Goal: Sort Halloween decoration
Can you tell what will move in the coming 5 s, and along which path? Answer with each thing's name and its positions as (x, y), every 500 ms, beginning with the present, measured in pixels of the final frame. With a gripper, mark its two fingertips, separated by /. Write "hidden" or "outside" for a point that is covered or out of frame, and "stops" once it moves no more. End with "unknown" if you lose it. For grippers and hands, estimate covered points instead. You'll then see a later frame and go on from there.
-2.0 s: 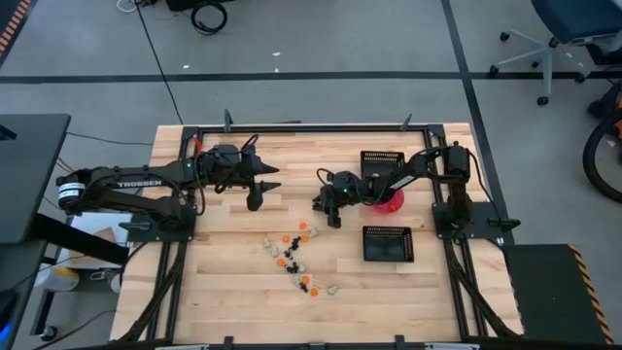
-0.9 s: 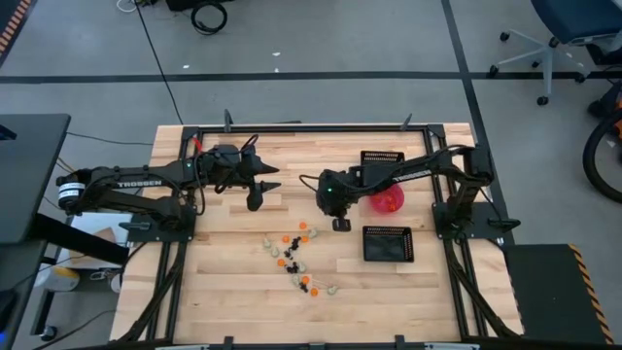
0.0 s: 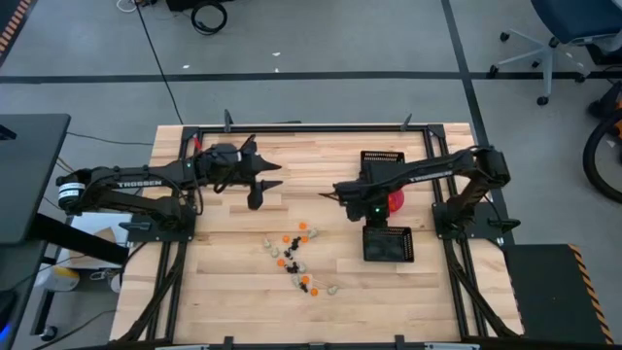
robot's left gripper: (280, 170)/(282, 181) (281, 147)/(284, 160) (275, 134)/(280, 146) (275, 136)/(279, 147) (275, 136)/(279, 148) (275, 137)/(280, 148) (283, 155)/(286, 167) (285, 155)/(287, 168) (285, 155)/(287, 168) (285, 155)/(287, 167) (281, 159)/(284, 172)
robot's right gripper: (377, 233)/(377, 230) (392, 236)/(393, 232) (384, 241)/(386, 235) (392, 242)/(393, 237) (387, 242)/(389, 237) (385, 242)/(387, 236) (385, 240)/(387, 234) (387, 234)/(389, 229) (387, 239)/(389, 232) (383, 242)/(388, 231) (365, 237)/(368, 226)

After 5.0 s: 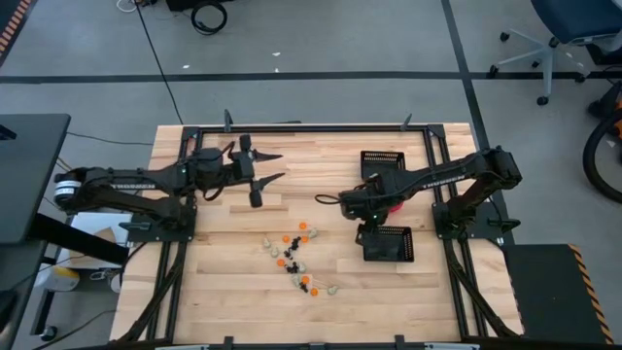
robot's left gripper: (281, 159)/(284, 172) (274, 163)/(277, 176) (273, 167)/(275, 180) (272, 170)/(274, 182) (272, 170)/(274, 182) (272, 170)/(274, 182) (272, 170)/(274, 182) (272, 170)/(274, 182) (271, 171)/(274, 183) (275, 162)/(278, 175) (274, 163)/(277, 176)
robot's right gripper: (365, 237)/(368, 226) (347, 236)/(349, 225) (316, 239)/(315, 227) (314, 239)/(312, 228) (313, 239)/(312, 230) (313, 238)/(313, 232) (318, 232)/(317, 226) (318, 230)/(317, 224) (324, 221)/(323, 215) (335, 213)/(334, 206) (354, 204)/(355, 197)

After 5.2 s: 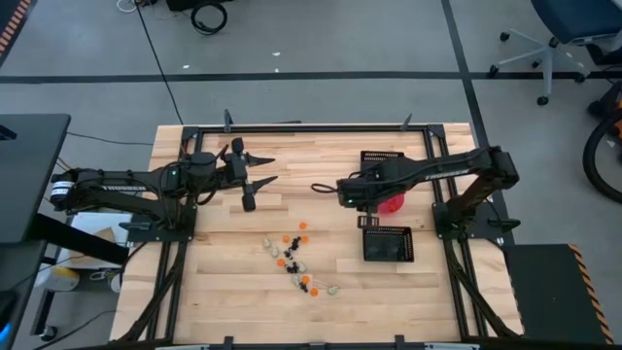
robot's right gripper: (361, 203)/(362, 196) (372, 195)/(373, 189) (375, 178)/(378, 173) (376, 160)/(379, 154) (377, 157)/(381, 152) (377, 158)/(380, 153) (377, 158)/(381, 153) (377, 158)/(381, 153) (376, 160)/(380, 155) (378, 167)/(381, 162) (377, 168)/(381, 163)

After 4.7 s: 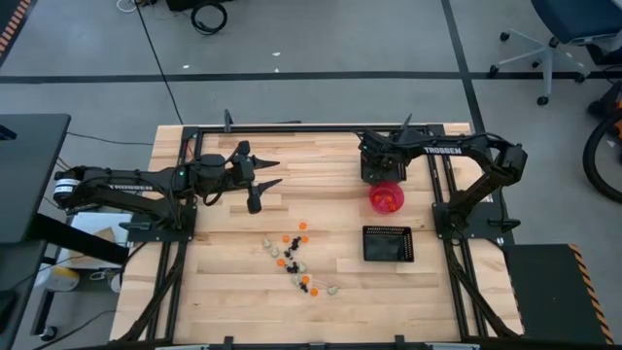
robot's right gripper: (377, 169)/(381, 164) (376, 169)/(380, 164) (375, 170)/(381, 162) (377, 170)/(382, 162) (360, 164)/(365, 155) (341, 182)/(345, 172) (323, 207)/(325, 196) (315, 228)/(315, 216) (301, 243)/(299, 231) (301, 232)/(300, 221) (302, 231)/(302, 223)

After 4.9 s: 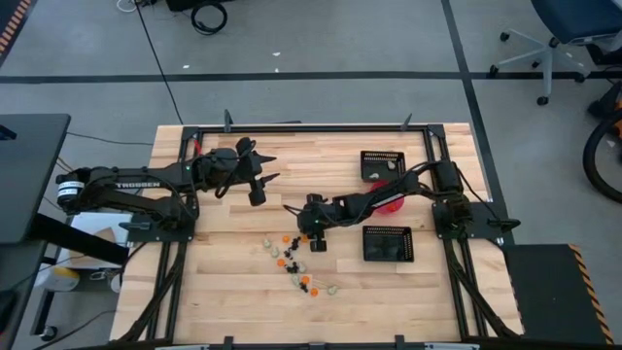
robot's right gripper: (302, 231)/(302, 222) (303, 230)/(302, 223) (305, 228)/(305, 222) (305, 227)/(305, 221) (306, 225)/(305, 219) (309, 212)/(309, 205) (320, 198)/(321, 191) (348, 195)/(350, 188) (369, 192)/(371, 186) (382, 193)/(385, 187) (384, 191)/(386, 185)

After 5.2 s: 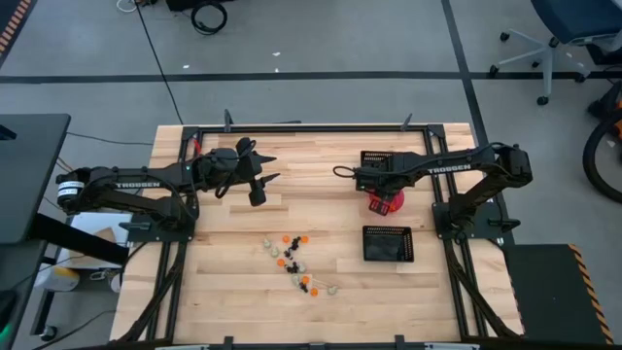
robot's right gripper: (384, 191)/(386, 185) (383, 191)/(385, 185) (379, 190)/(381, 184) (381, 197)/(384, 192) (378, 197)/(381, 192) (378, 198)/(382, 192) (377, 197)/(382, 189) (352, 196)/(357, 186) (316, 232)/(316, 221) (302, 246)/(300, 235) (305, 246)/(303, 235)

